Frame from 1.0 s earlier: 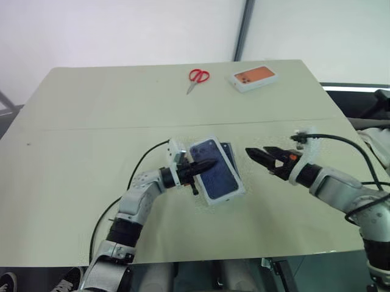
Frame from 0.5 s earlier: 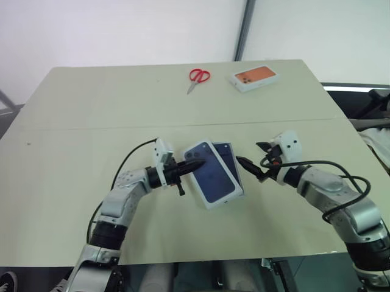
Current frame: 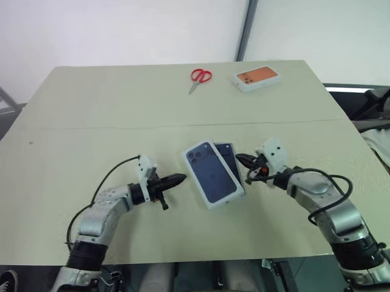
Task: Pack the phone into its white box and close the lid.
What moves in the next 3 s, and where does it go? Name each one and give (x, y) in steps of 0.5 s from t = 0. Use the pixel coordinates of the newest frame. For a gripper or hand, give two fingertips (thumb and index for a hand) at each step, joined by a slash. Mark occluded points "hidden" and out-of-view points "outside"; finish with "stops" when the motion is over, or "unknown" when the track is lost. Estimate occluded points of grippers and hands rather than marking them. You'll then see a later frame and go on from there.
white box lid with blue phone picture: (213, 174) (218, 174) (221, 172) (224, 170) (227, 169) stops
left gripper: (186, 176)/(185, 178) (197, 176)/(196, 179) (201, 172)/(199, 174) (204, 167)/(203, 169) (207, 163)/(205, 165) (208, 166)/(207, 169) (210, 170)/(208, 172)
right gripper: (235, 156)/(238, 155) (233, 161)/(235, 159) (236, 159)/(238, 157) (240, 158)/(242, 155) (242, 156)/(244, 154) (237, 165)/(239, 163) (232, 175)/(234, 172)
human hand: outside outside outside outside (383, 150)/(388, 156) (359, 126)/(363, 133) (334, 102)/(338, 109)

